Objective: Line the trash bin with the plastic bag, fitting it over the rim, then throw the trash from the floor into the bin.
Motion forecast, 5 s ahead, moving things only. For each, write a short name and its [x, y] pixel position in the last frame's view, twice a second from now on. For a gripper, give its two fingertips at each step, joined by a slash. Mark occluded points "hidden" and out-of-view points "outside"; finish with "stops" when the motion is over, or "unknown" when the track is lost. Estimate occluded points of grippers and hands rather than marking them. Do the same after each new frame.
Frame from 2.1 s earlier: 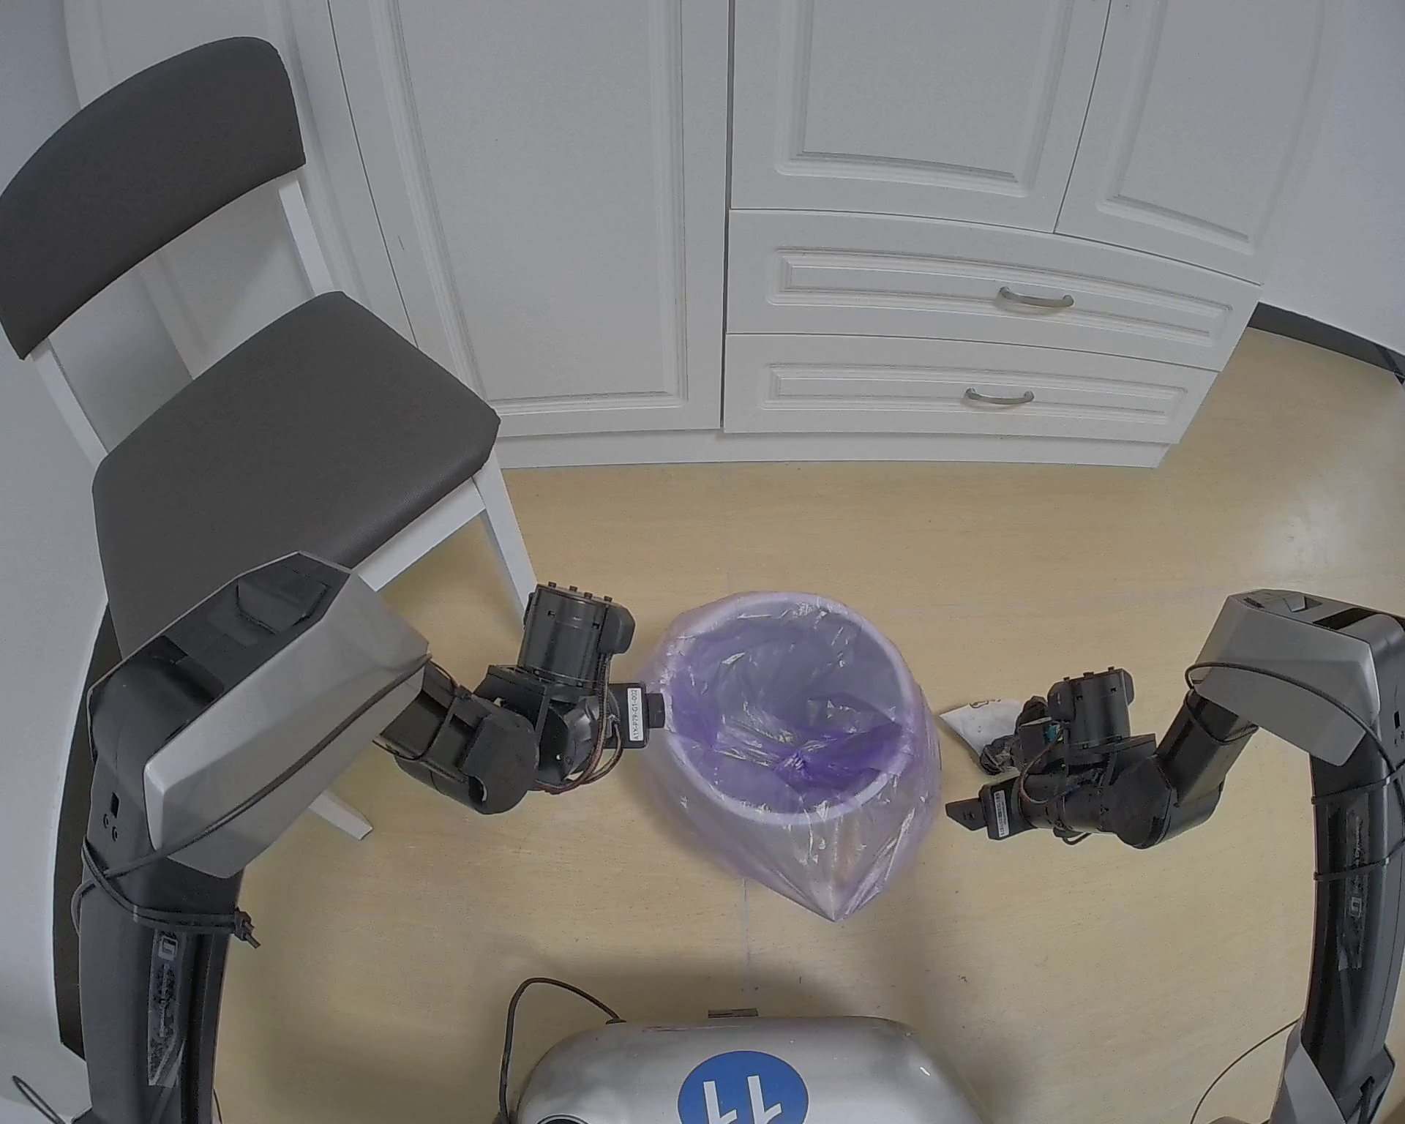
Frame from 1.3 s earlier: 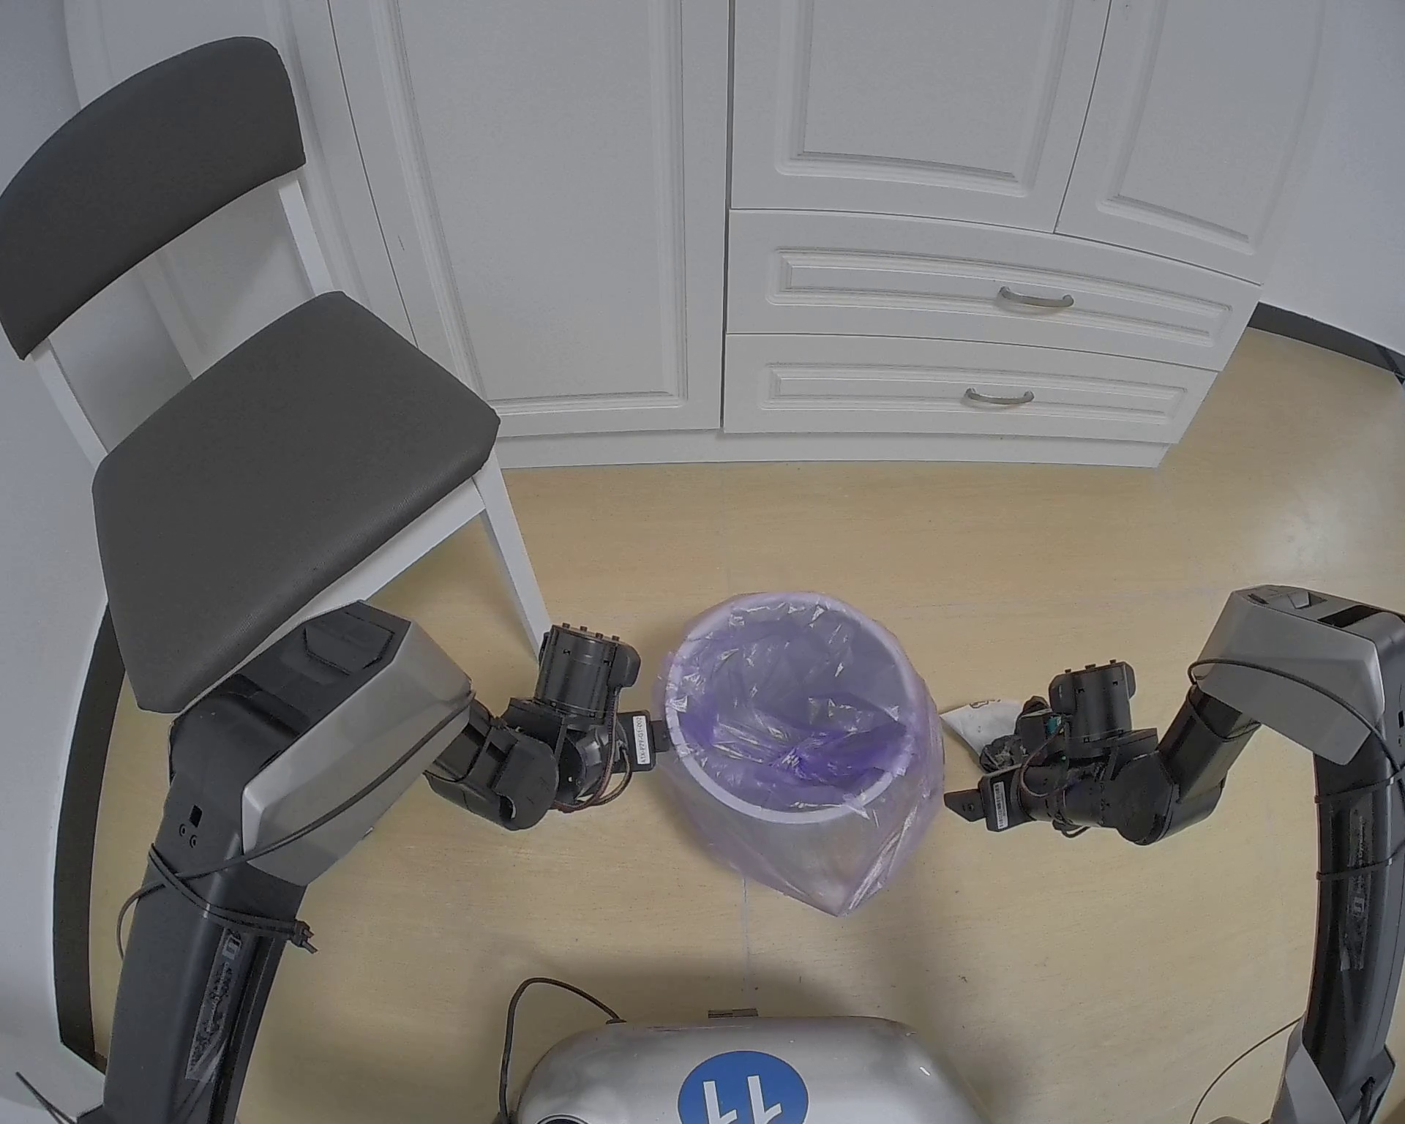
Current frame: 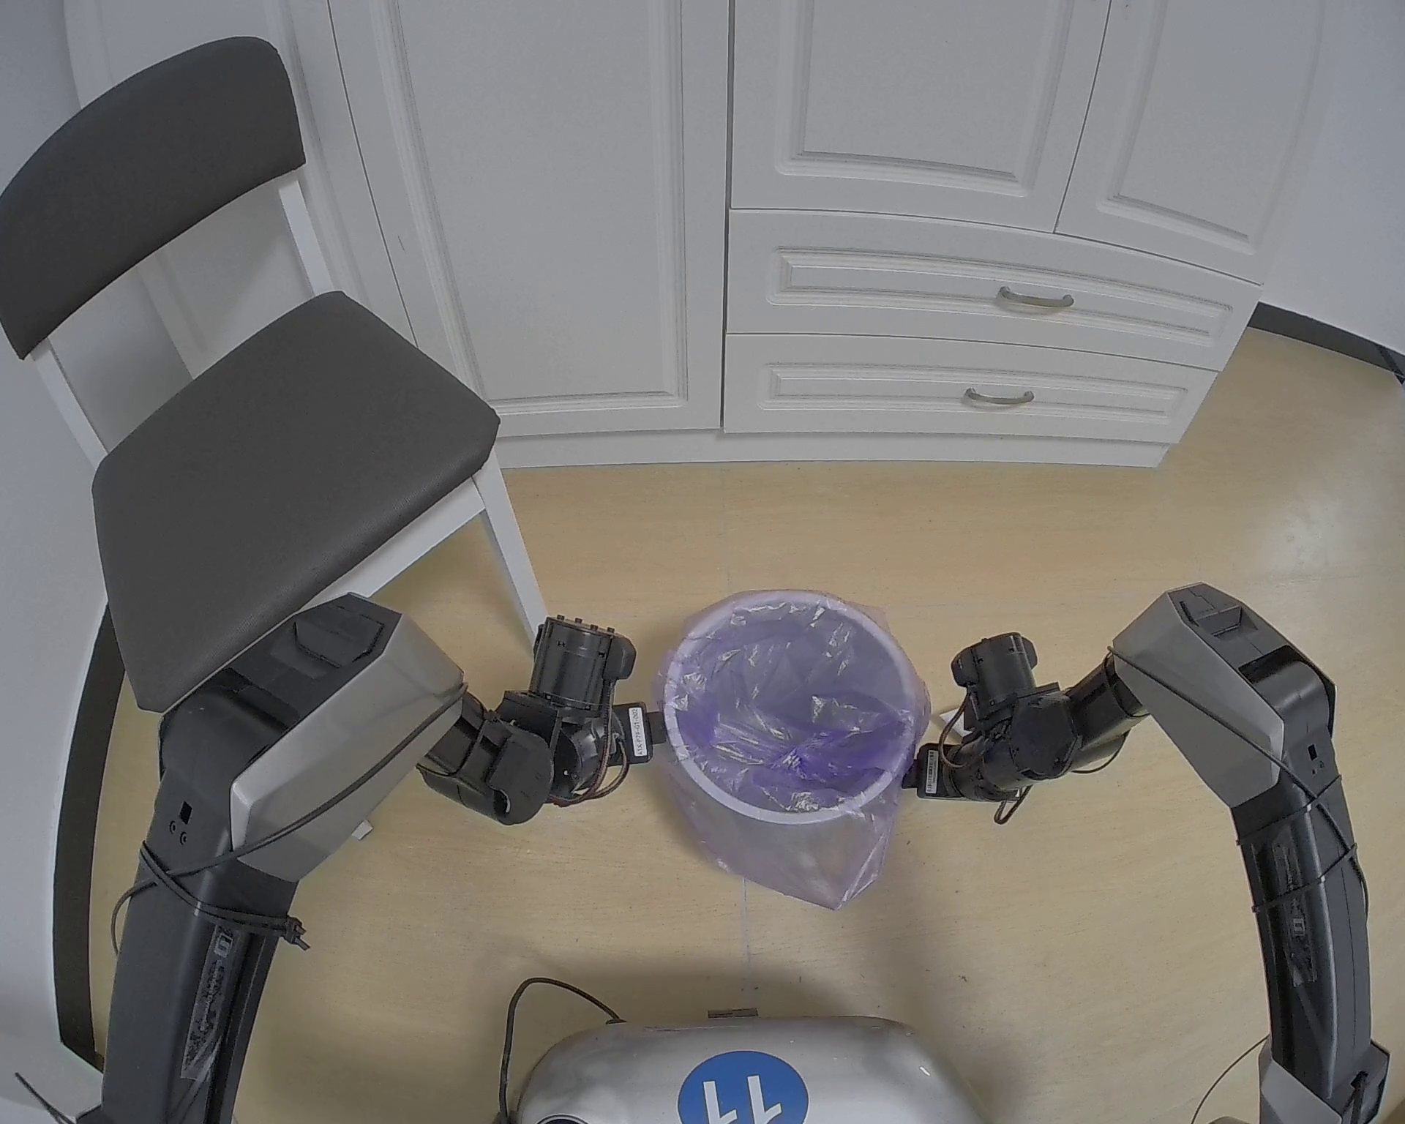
robot's left gripper: [561, 735]/[655, 725] [552, 734]/[647, 725] [543, 716]/[643, 715] [544, 709]/[645, 708] [546, 704]/[647, 702] [546, 709]/[647, 707] [557, 697]/[661, 696] [561, 668]/[673, 671] [529, 623]/[652, 631] [462, 560]/[594, 580] [354, 527]/[490, 545]
robot's right gripper: [898, 785]/[978, 790] [908, 800]/[989, 804] [964, 734]/[1040, 746] [925, 708]/[999, 735] [909, 736]/[984, 758] [895, 758]/[970, 778] [924, 758]/[999, 779] [987, 718]/[1064, 728] [1074, 662]/[1156, 652] [1204, 659]/[1294, 629] [1236, 626]/[1328, 595]

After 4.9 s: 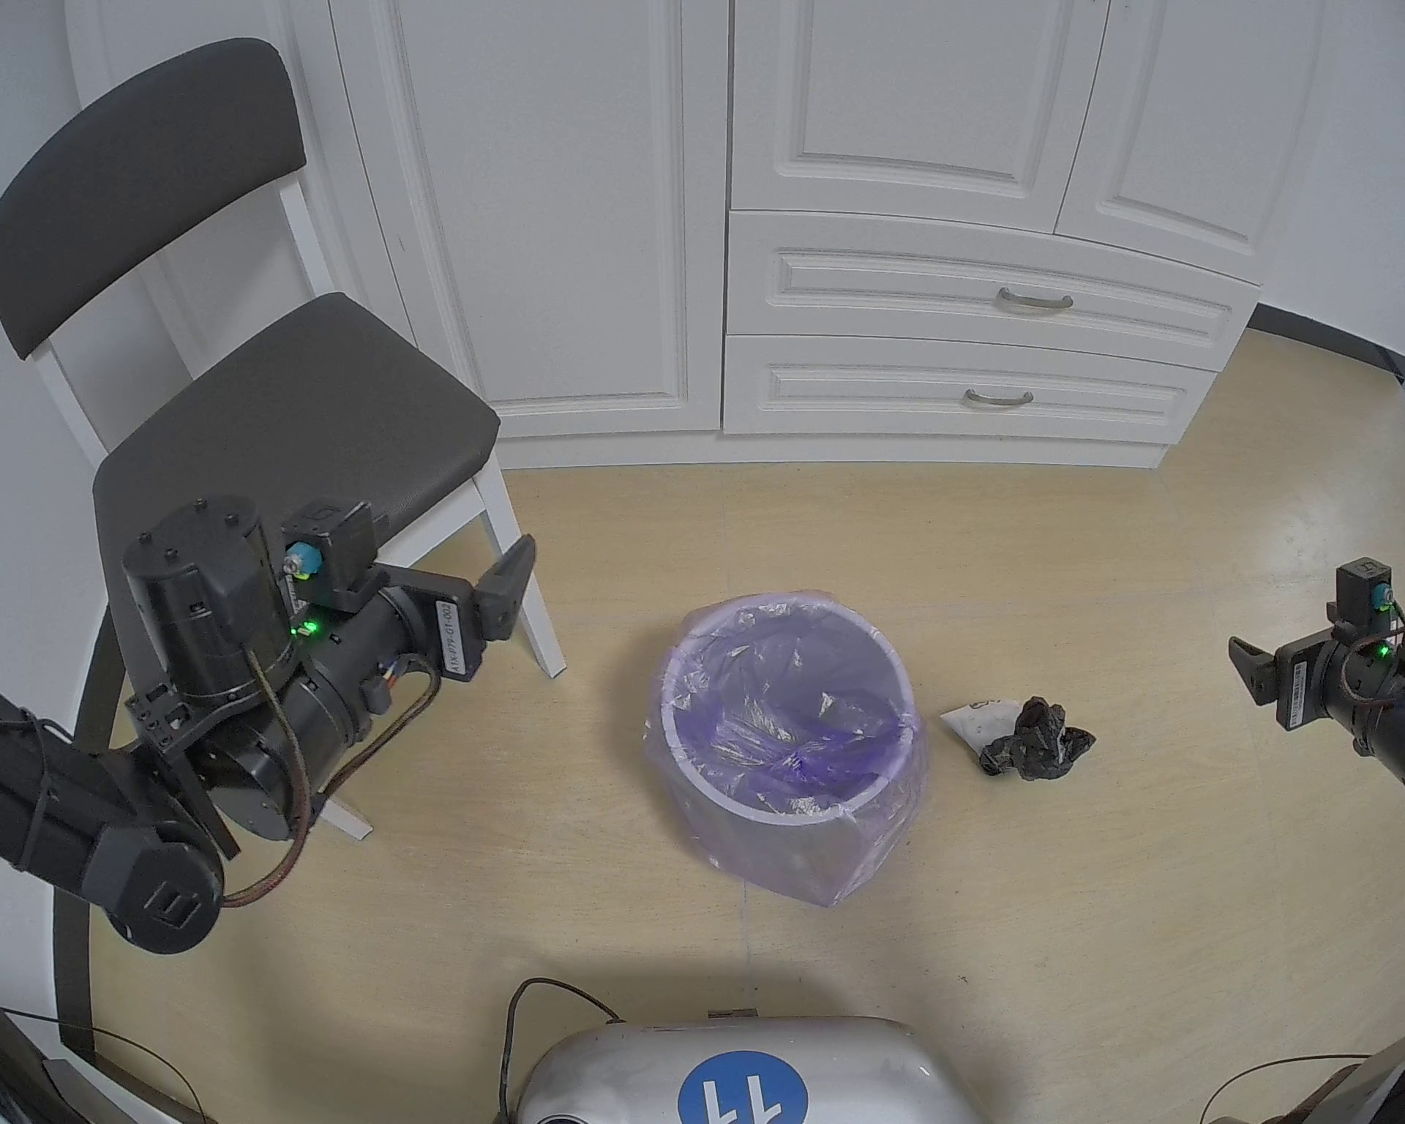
robot's left gripper: [385, 528]/[523, 551] [281, 536]/[414, 549] [255, 508]/[389, 517] [268, 517]/[402, 528] [275, 519]/[411, 533] [270, 510]/[407, 523] [248, 494]/[386, 510] [229, 480]/[368, 494] [221, 474]/[359, 486] [226, 481]/[364, 495] [232, 485]/[370, 500]
robot's right gripper: [1236, 644]/[1328, 610] [1200, 629]/[1291, 609] [1164, 634]/[1256, 605] [1140, 633]/[1227, 607] [1098, 592]/[1175, 602] [1074, 673]/[1144, 685] [1059, 693]/[1128, 703] [1039, 716]/[1106, 726] [1009, 730]/[1076, 741] [997, 752]/[1062, 761] [1014, 766]/[1041, 769]

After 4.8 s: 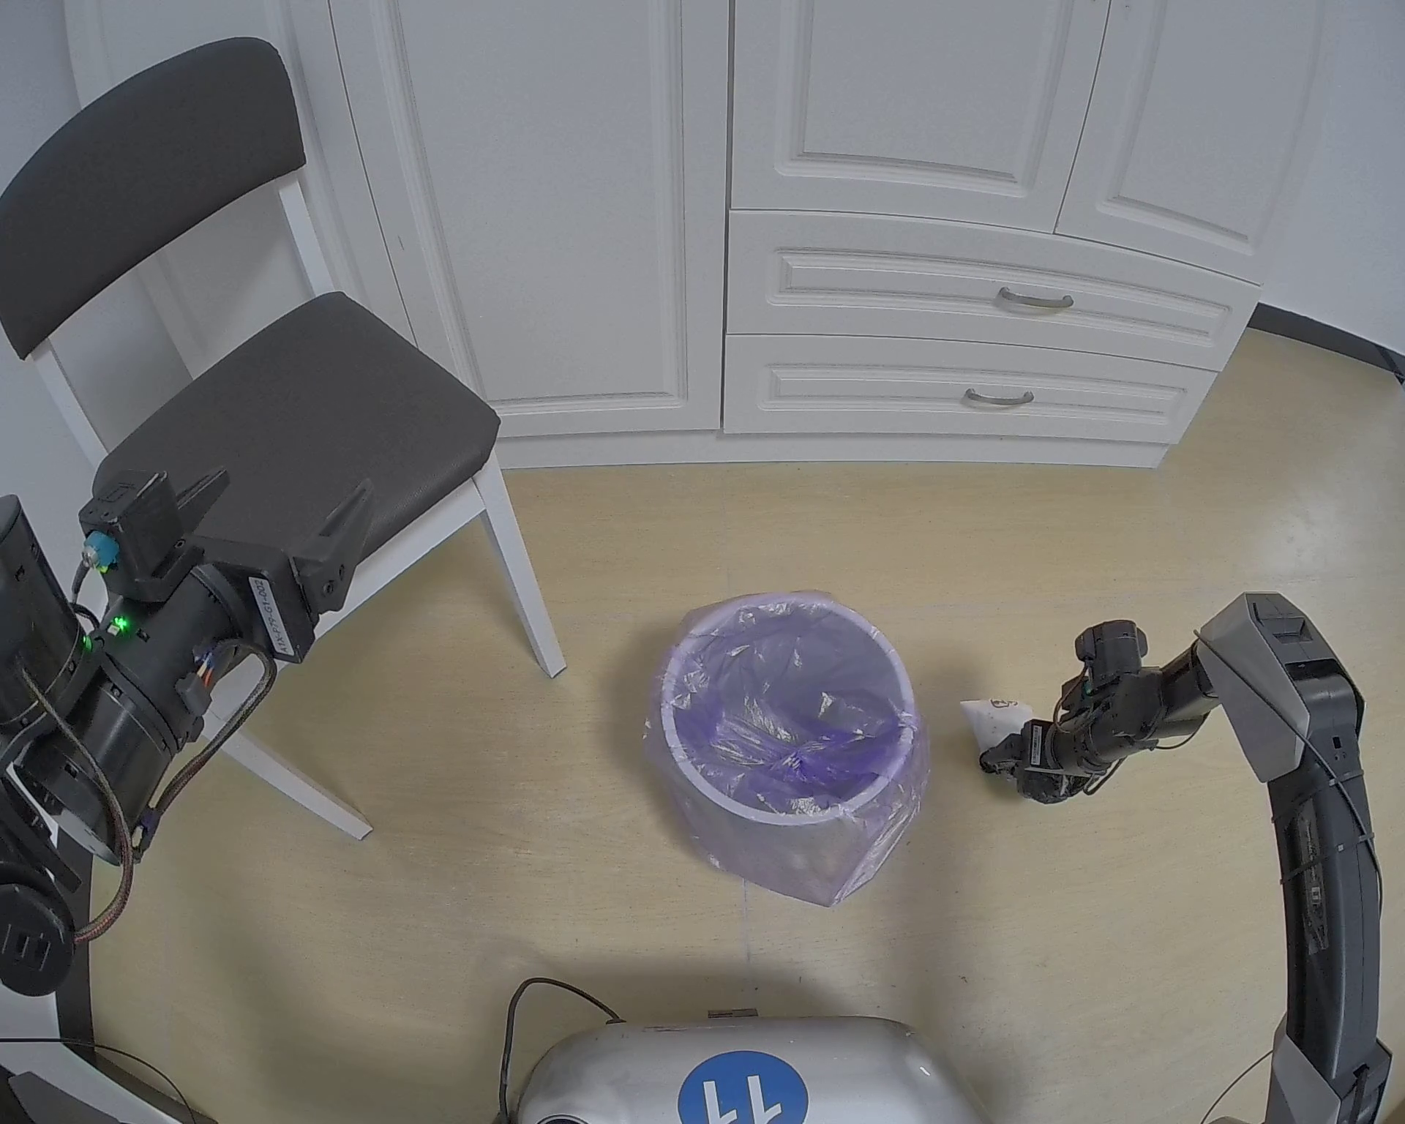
crumpled black and white plastic wrapper: [1025, 751] [1016, 749] [1023, 736] [1036, 685] [1033, 703] [1028, 702] [1060, 656] [1077, 611] [1060, 580] [1042, 548] [967, 575]
robot's left gripper: [230, 484]/[368, 499] [237, 489]/[375, 506] [240, 489]/[379, 506] [240, 482]/[383, 507] [230, 481]/[374, 508] [233, 484]/[377, 513] [239, 489]/[384, 521] [239, 487]/[385, 520] [241, 487]/[387, 520] [247, 477]/[397, 509] [247, 468]/[397, 499]
robot's right gripper: [995, 761]/[1060, 769] [1027, 772]/[1031, 773] [1034, 773]/[1038, 774] [1038, 707]/[1042, 708] [1034, 729]/[1038, 730] [1028, 725]/[1031, 727] [1056, 711]/[1061, 712] [1119, 617]/[1124, 617] [1137, 635]/[1142, 635] [1105, 541]/[1109, 546] [1004, 594]/[1011, 596]

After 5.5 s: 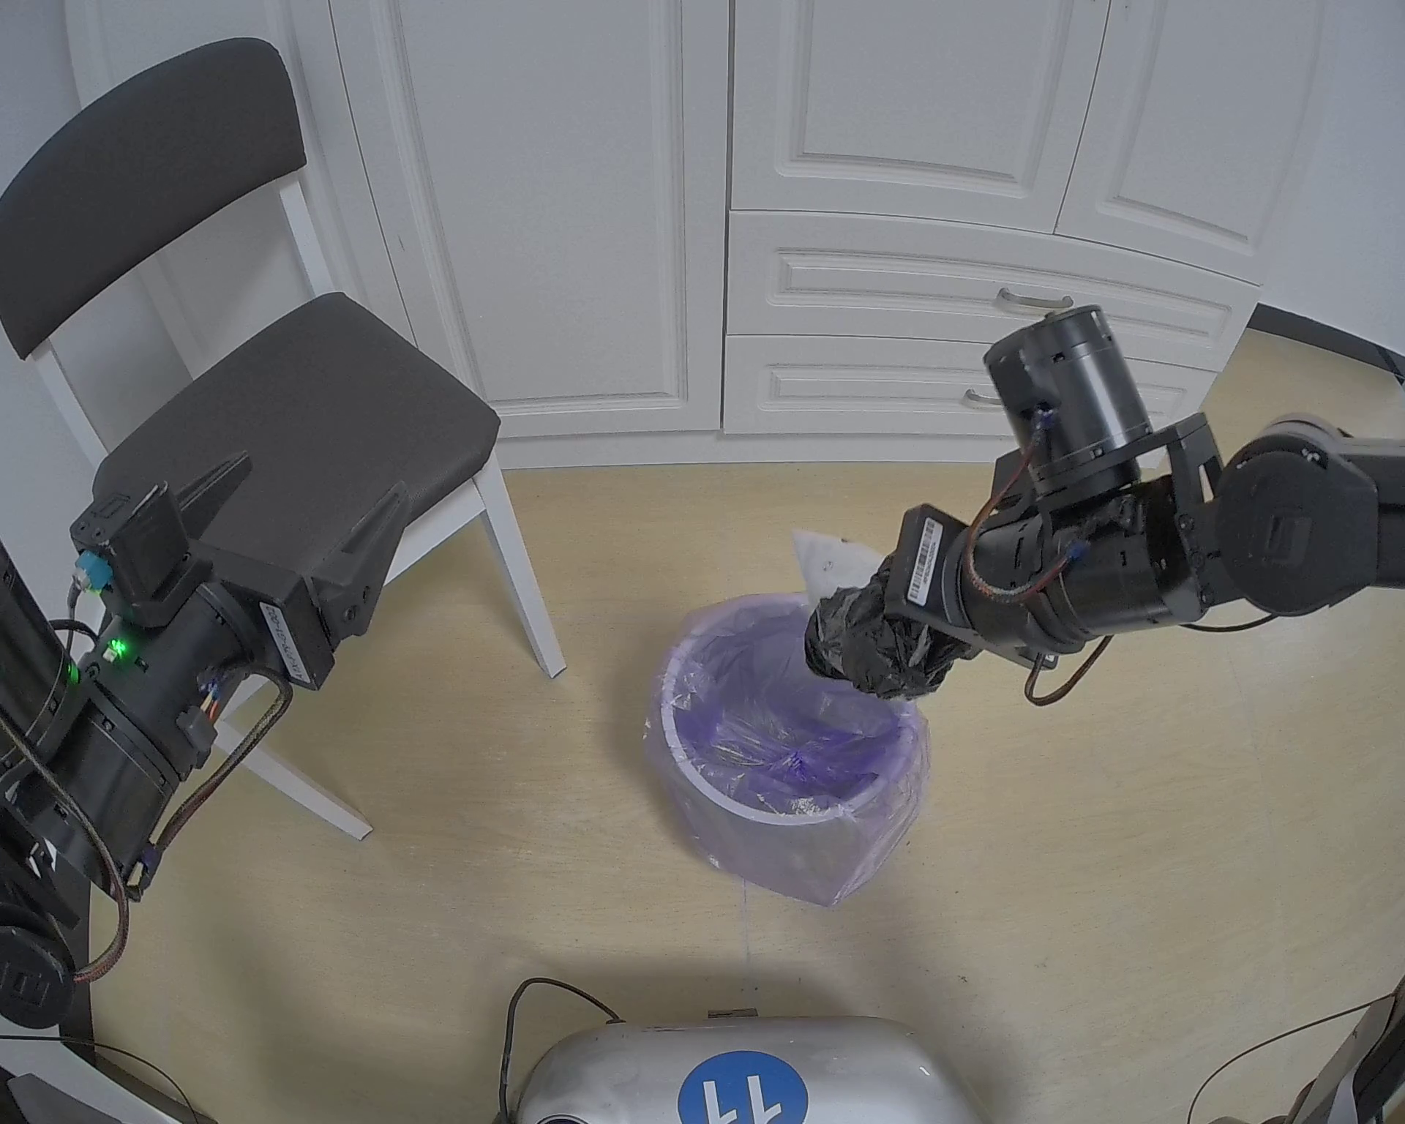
crumpled black and white plastic wrapper: [874, 621] [846, 685] [796, 694] [777, 696] [785, 717] [782, 749] [777, 727] [777, 724] [782, 724] stops
robot's left gripper: [252, 470]/[402, 502] [256, 472]/[406, 505] [255, 475]/[405, 508] [267, 486]/[416, 522] [282, 501]/[431, 541] [286, 505]/[435, 546] [303, 519]/[451, 562] [307, 521]/[454, 565] [306, 521]/[454, 564] [312, 527]/[460, 572] [320, 533]/[467, 578]
robot's right gripper: [893, 611]/[901, 614] [863, 684]/[870, 686] [809, 680]/[816, 682] [791, 725]/[797, 727] [793, 746]/[798, 748] [790, 769]/[795, 771] [774, 720]/[779, 723] [768, 715]/[773, 718] [776, 703]/[780, 707] [766, 725]/[771, 728] [777, 705]/[781, 709]

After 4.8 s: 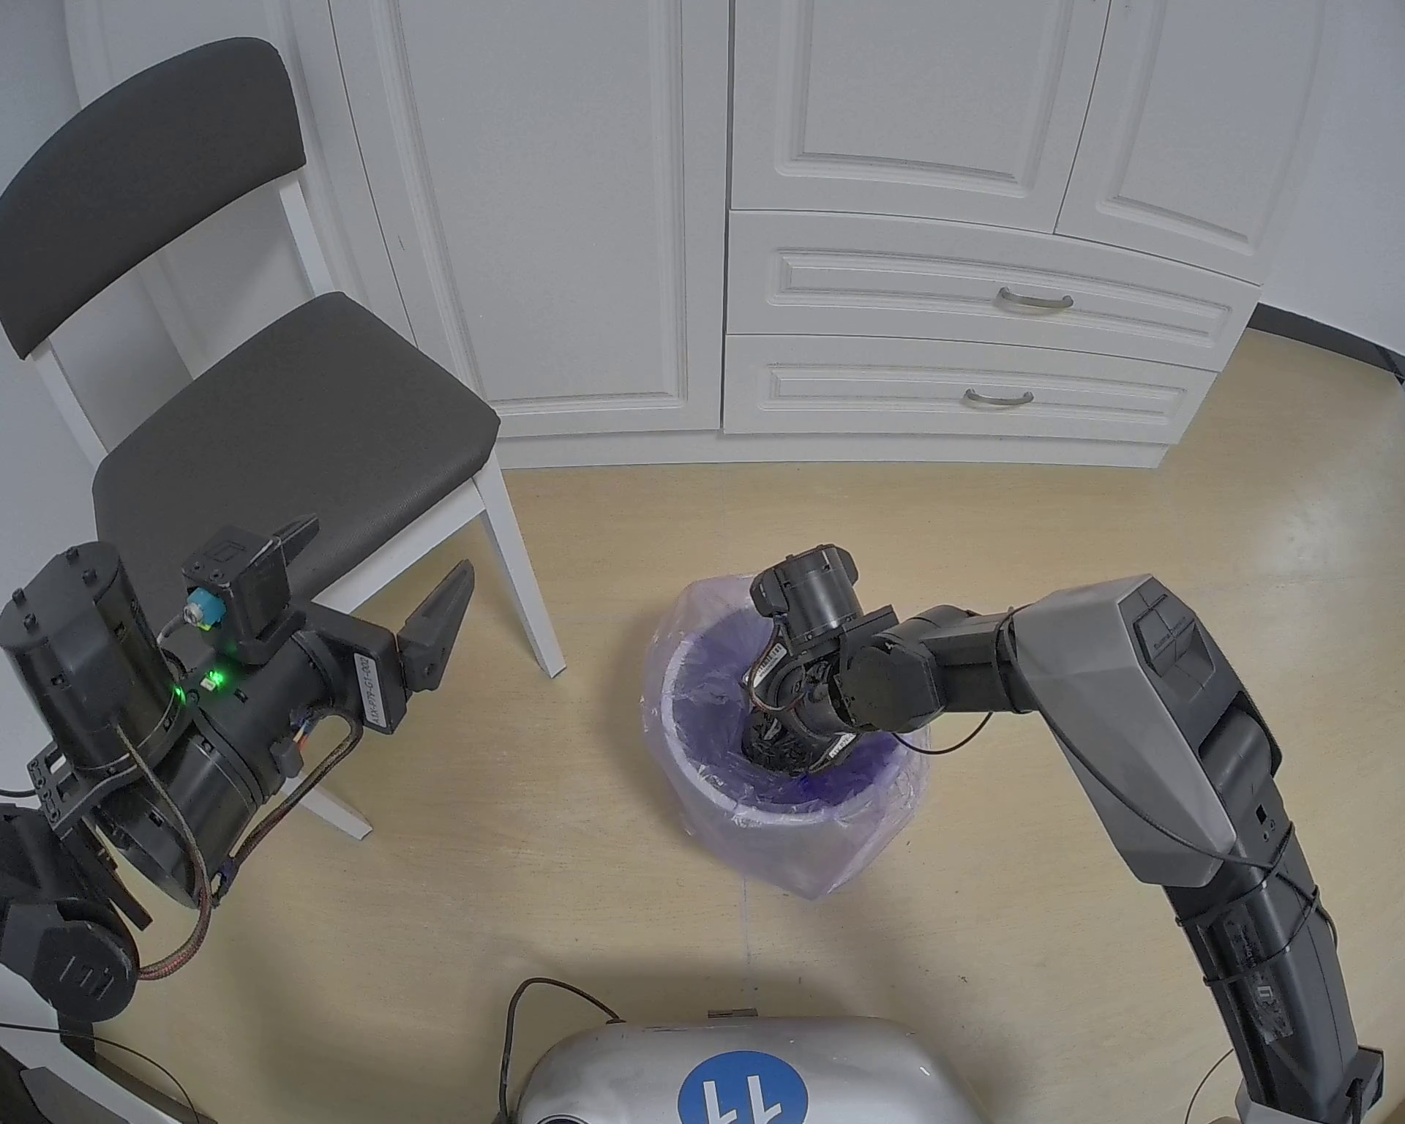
robot's left gripper: [319, 532]/[466, 578] [320, 532]/[466, 577] [318, 532]/[465, 577] [309, 522]/[457, 564] [284, 494]/[434, 531] [250, 477]/[399, 511] [157, 477]/[291, 501] [77, 436]/[204, 432] [43, 486]/[163, 477] outside/[95, 520] outside/[43, 524]
robot's right gripper: [775, 706]/[779, 710] [757, 682]/[806, 728] [744, 629]/[818, 703] [742, 576]/[829, 658] [831, 596]/[940, 651] [1062, 558]/[1156, 574] [1226, 478]/[1301, 499] [1260, 488]/[1333, 519] [1260, 568]/[1331, 596] [1281, 570]/[1347, 599] [1327, 556]/[1383, 578]

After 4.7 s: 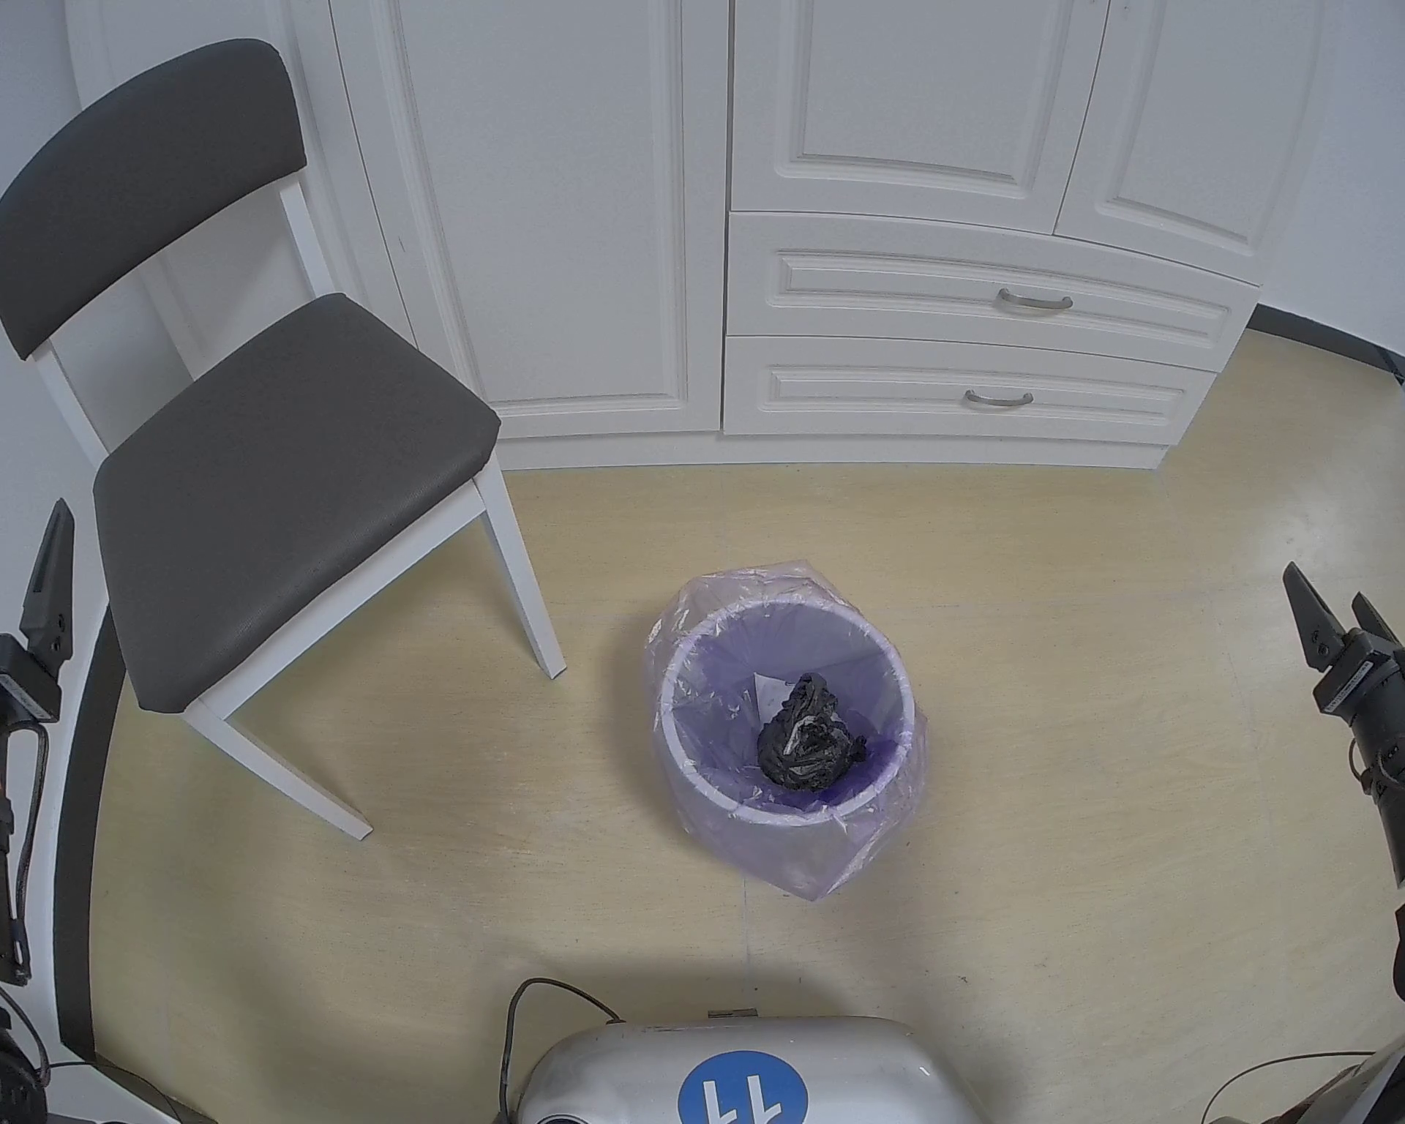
robot's left gripper: outside/[65, 516] outside/[35, 549] outside outside outside outside outside outside outside/[46, 915] [40, 921]/[152, 986] [31, 926]/[135, 973]
robot's right gripper: [1293, 572]/[1357, 600] [1344, 565]/[1396, 584] [1387, 645]/outside outside outside outside outside outside outside [1369, 894]/outside [1331, 931]/outside

